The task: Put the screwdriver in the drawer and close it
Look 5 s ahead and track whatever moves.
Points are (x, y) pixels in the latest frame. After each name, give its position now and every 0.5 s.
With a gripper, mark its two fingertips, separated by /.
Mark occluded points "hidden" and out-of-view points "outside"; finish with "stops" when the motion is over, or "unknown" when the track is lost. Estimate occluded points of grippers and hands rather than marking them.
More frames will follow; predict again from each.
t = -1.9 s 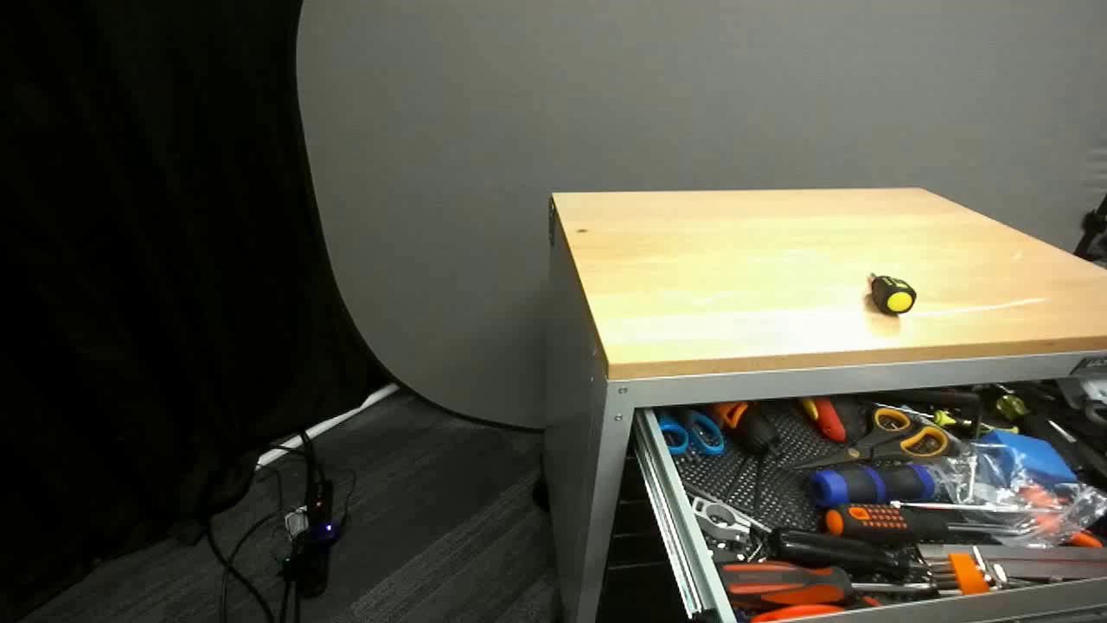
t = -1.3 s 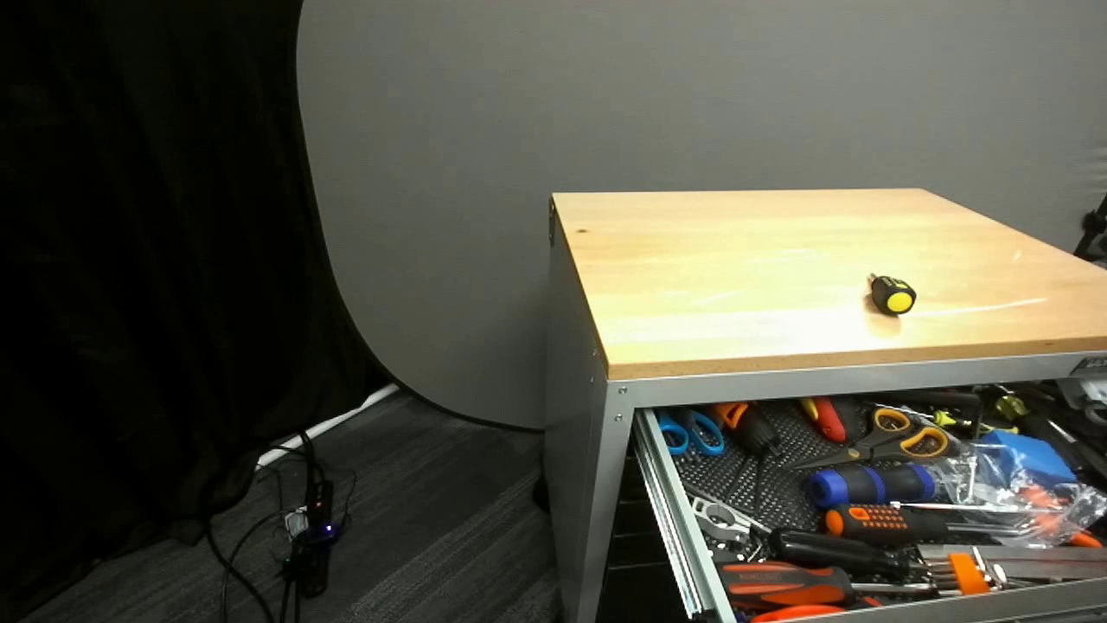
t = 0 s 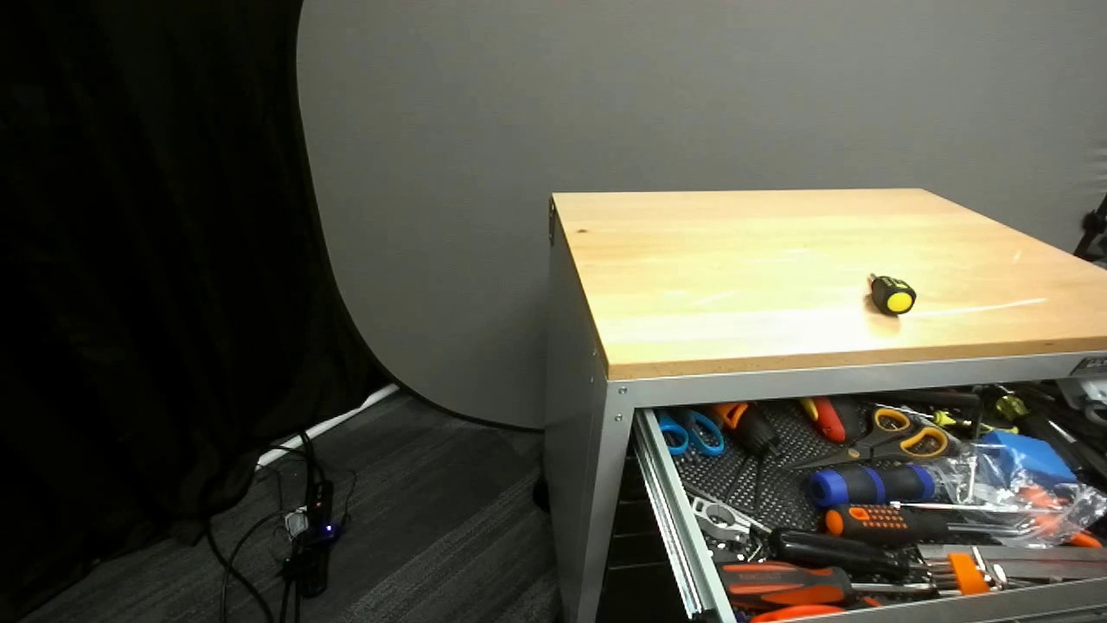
gripper: outside outside outside outside (1036, 255)/(922, 268) (959, 254)/(856, 261) (951, 251)/(849, 257) (957, 250)/(853, 254) (938, 277)/(841, 278) (923, 285)/(848, 283) (898, 300)/(864, 297)

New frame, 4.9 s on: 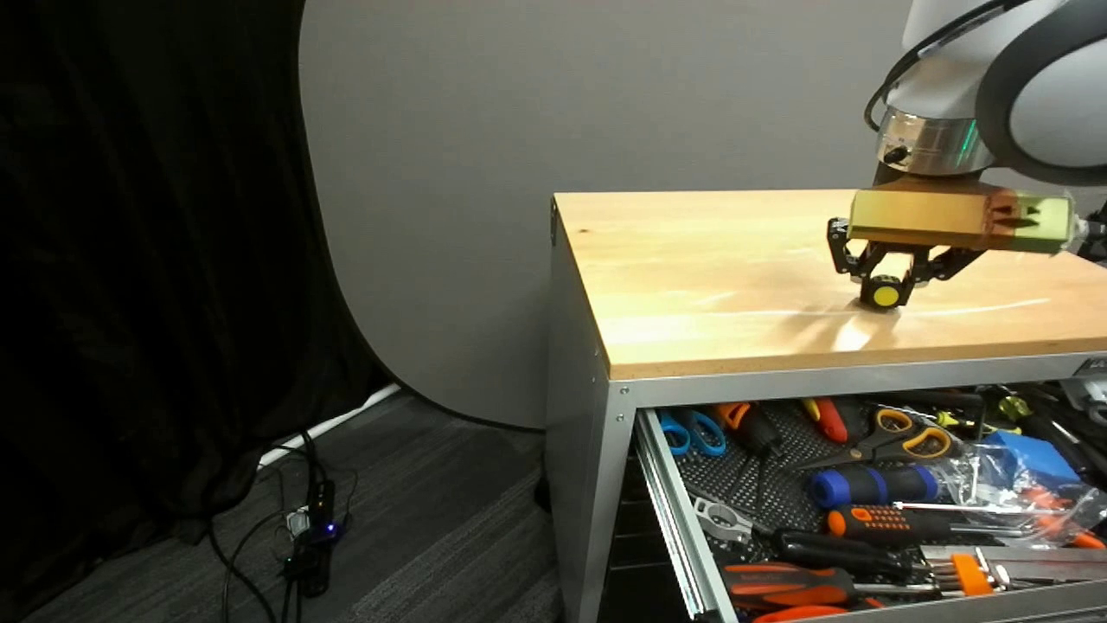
stubby black and yellow screwdriver: (882, 292) (915, 299) (1025, 333) (1084, 376) (998, 507) stops
gripper: (898, 300)/(863, 297) (927, 307)/(891, 306) (1045, 340)/(1003, 344) outside/(1063, 390) outside/(1024, 393) outside outside outside outside outside outside

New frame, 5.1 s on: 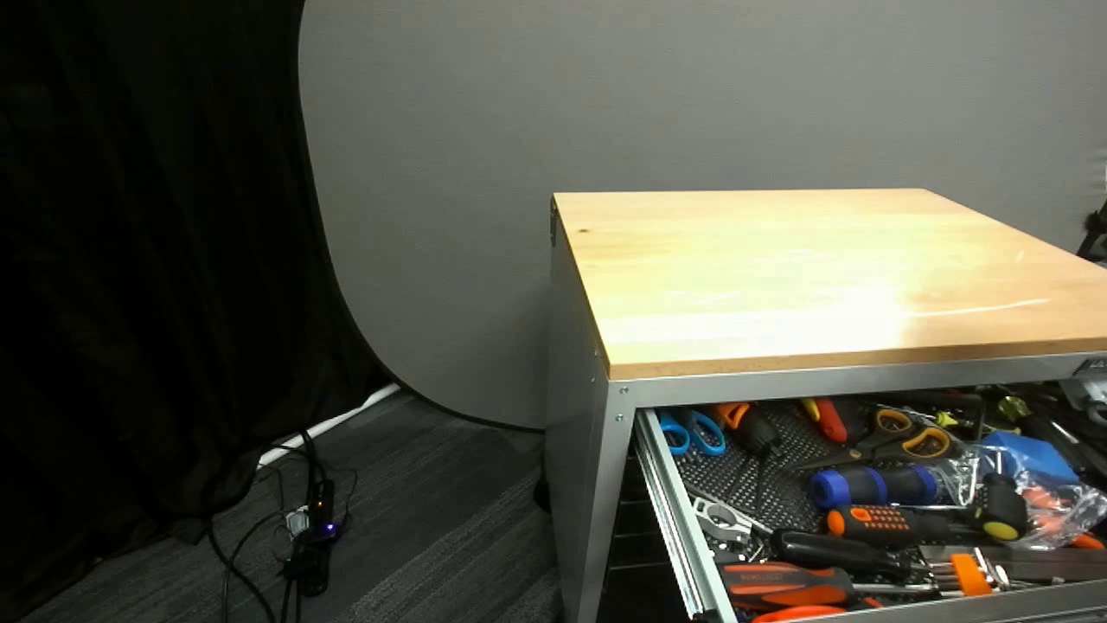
stubby black and yellow screwdriver: (998, 507) (997, 506) (984, 493) (952, 463) (919, 433) (889, 405) hidden hidden hidden hidden hidden
metal tool drawer: (903, 502) (902, 501) (894, 491) (888, 477) (881, 463) (875, 449) (870, 437) (868, 434) stops
gripper: outside outside outside outside (1105, 493)/(1104, 493) (1065, 468)/(1064, 468) (1016, 435)/(1015, 435) (1003, 437)/(1001, 436) (1037, 424)/(988, 419) (1030, 401)/(949, 404) (1068, 304)/(1003, 315)

